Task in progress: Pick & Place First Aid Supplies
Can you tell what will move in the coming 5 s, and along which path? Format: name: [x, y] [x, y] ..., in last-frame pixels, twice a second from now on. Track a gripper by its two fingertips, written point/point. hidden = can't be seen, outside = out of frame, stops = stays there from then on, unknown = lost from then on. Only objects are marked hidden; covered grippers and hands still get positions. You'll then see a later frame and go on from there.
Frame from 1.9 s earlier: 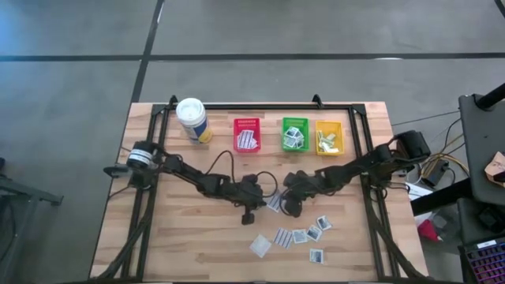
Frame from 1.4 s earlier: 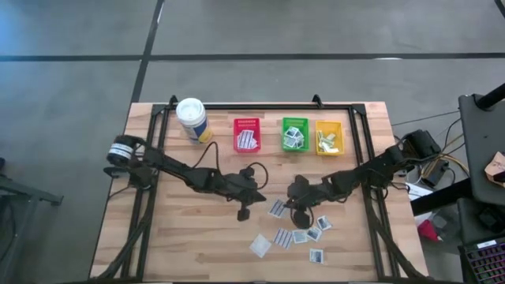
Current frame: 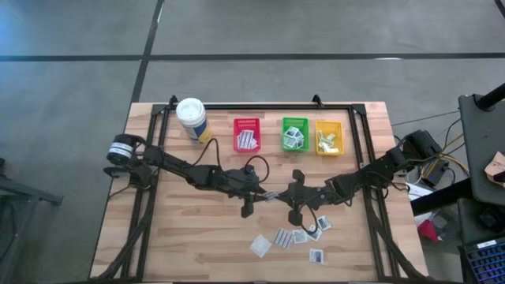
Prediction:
striped bandage packet: [269, 196] [270, 196] [264, 174] [255, 144] [250, 131] [252, 133] stops
robot's left gripper: [267, 192]/[267, 197] [267, 195]/[267, 195] [262, 175]/[262, 175] [256, 140]/[256, 140] [247, 133]/[247, 133] [246, 132]/[248, 132] [250, 128]/[252, 131] [257, 190]/[257, 193] [253, 227]/[251, 231] [258, 231]/[257, 235] [266, 219]/[265, 223]
robot's right gripper: [275, 198]/[275, 198] [275, 199]/[275, 197] [283, 195]/[284, 189] [285, 195]/[286, 190] [285, 194]/[286, 191] [285, 195]/[286, 191] [285, 194]/[286, 191] [285, 195]/[286, 191] [285, 195]/[286, 192] [299, 212]/[299, 210] [318, 228]/[318, 226]

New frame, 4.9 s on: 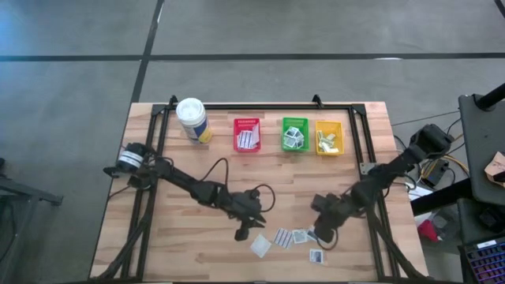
small square wipe packet: [324, 223] [324, 223] [324, 223] [324, 222] [324, 221] [327, 219] [314, 207] [305, 202] [305, 203] [290, 208] [286, 207]
robot's left gripper: [265, 223]/[264, 227] [266, 215]/[266, 219] [266, 215]/[266, 219] [266, 215]/[266, 219] [266, 215]/[266, 219] [266, 215]/[265, 219] [267, 212]/[266, 216] [271, 210]/[270, 214] [279, 203]/[279, 207] stops
robot's right gripper: [314, 225]/[315, 224] [329, 225]/[330, 224] [329, 222]/[330, 220] [330, 222]/[332, 219] [330, 222]/[332, 220] [330, 218]/[330, 218] [316, 206]/[316, 205] [306, 197]/[306, 197] [308, 205]/[308, 205] [294, 210]/[294, 210] [284, 208]/[284, 207]

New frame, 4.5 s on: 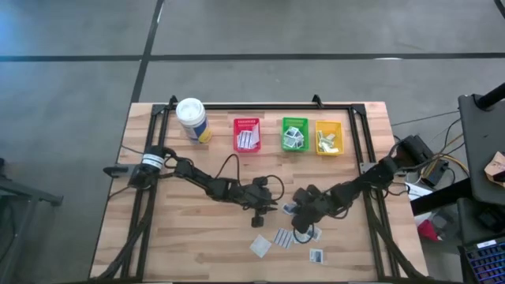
small square wipe packet: [290, 208] [286, 207] [283, 205] stops
robot's right gripper: [294, 210]/[294, 210] [284, 208]/[284, 207] [282, 207]/[282, 207] [283, 205]/[283, 205] [288, 200]/[288, 200] [288, 201]/[288, 200] [292, 193]/[293, 192] [288, 199]/[290, 196] [285, 202]/[287, 198] [285, 204]/[287, 200] [286, 204]/[287, 203]

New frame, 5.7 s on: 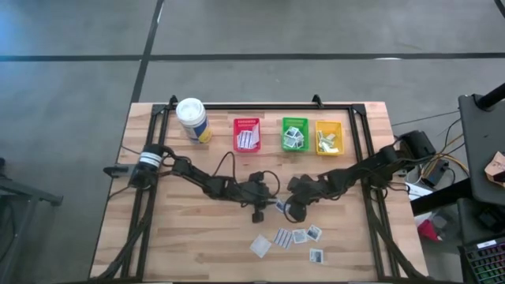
small square wipe packet: [282, 206] [284, 198] [288, 185] [288, 185] [289, 185] [290, 185] [290, 185] [290, 186] [289, 189] stops
robot's left gripper: [276, 198]/[276, 202] [269, 188]/[269, 192] [261, 186]/[262, 190] [268, 187]/[269, 191] [280, 182]/[281, 186] [284, 183]/[285, 187] [282, 184]/[283, 187] [281, 188]/[282, 191] [280, 192]/[281, 195] stops
robot's right gripper: [288, 203]/[288, 203] [290, 198]/[290, 198] [296, 165]/[296, 165] [295, 172]/[295, 172] [295, 179]/[295, 179] [294, 179]/[294, 179] [294, 178]/[294, 178] [294, 180]/[295, 178] [291, 185]/[293, 181] [291, 189]/[293, 186] [293, 190]/[293, 189]

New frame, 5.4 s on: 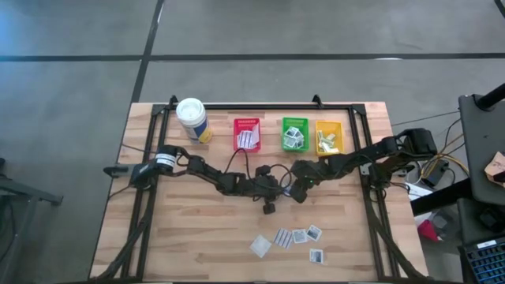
small square wipe packet: [289, 191] [289, 192] [293, 188] [295, 165] [294, 141] [293, 133] stops
robot's left gripper: [280, 191]/[281, 195] [282, 190]/[282, 193] [281, 188]/[281, 192] [275, 188]/[276, 192] [262, 187]/[262, 191] [256, 192]/[255, 196] [255, 219]/[253, 223] [258, 238]/[256, 242] [258, 248]/[256, 251] [259, 243]/[258, 246] [261, 242]/[259, 245]
robot's right gripper: [293, 190]/[293, 190] [294, 190]/[294, 190] [295, 188]/[295, 188] [298, 170]/[298, 170] [304, 139]/[304, 139] [299, 137]/[299, 137] [297, 134]/[298, 133] [290, 141]/[293, 138] [288, 150]/[289, 148] stops

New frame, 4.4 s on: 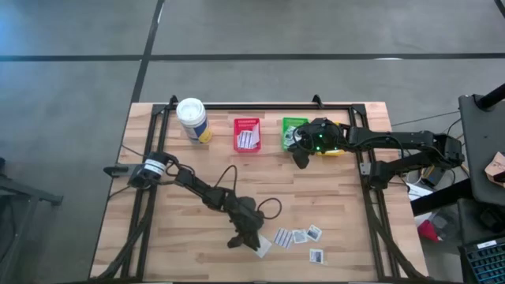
plain white square packet: [260, 245] [261, 246] [260, 245] hidden hidden hidden hidden [260, 192] [261, 195] stops
robot's left gripper: [260, 244]/[258, 247] [260, 241]/[259, 245] [259, 241]/[258, 243] [259, 228]/[259, 230] [260, 205]/[260, 208] [261, 190]/[261, 192] [258, 190]/[259, 192] [256, 195]/[256, 197] [256, 200]/[257, 201] stops
robot's right gripper: [288, 150]/[289, 148] [288, 152]/[289, 150] [288, 152]/[289, 150] [292, 165]/[293, 163] [296, 187]/[296, 184] [296, 187]/[298, 184] [287, 187]/[289, 183] [278, 182]/[280, 178] [268, 185]/[270, 181] [268, 190]/[270, 186] [269, 195]/[271, 192]

